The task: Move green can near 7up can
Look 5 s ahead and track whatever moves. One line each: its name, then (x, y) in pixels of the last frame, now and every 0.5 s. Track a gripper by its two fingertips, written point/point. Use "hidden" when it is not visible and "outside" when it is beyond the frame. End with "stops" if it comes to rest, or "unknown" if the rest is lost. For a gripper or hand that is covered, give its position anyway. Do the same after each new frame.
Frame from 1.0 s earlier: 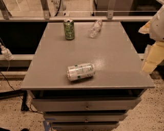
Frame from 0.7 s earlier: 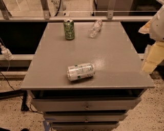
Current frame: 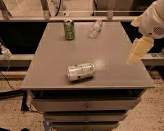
robot gripper with yellow fingers: (129, 63)/(131, 24) (124, 61)/(129, 23) (108, 52)/(118, 19) (92, 45)/(105, 16) (85, 42)/(99, 16) (80, 41)/(94, 16) (71, 39)/(85, 16) (62, 37)/(77, 17) (60, 35)/(76, 15) (61, 32)/(75, 17) (63, 29)/(70, 23)

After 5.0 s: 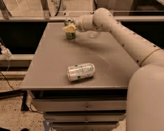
green can: (70, 28) (72, 30) (75, 32) (83, 35) (92, 39) (102, 43) (111, 47) (108, 51) (104, 53) (103, 54) (102, 55)
robot gripper with yellow fingers: (63, 29)/(70, 23) (66, 30)/(72, 24) (69, 33)/(75, 26) (77, 36)/(84, 28) (85, 41)/(93, 31) (95, 45)/(103, 35) (104, 49)/(113, 38) (102, 53)/(110, 42) (98, 56)/(106, 43) (97, 57)/(105, 44) (95, 58)/(104, 45)

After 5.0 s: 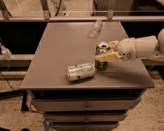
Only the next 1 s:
robot gripper with yellow fingers: (95, 58)/(104, 45) (96, 65)/(105, 43) (100, 68)/(109, 41)

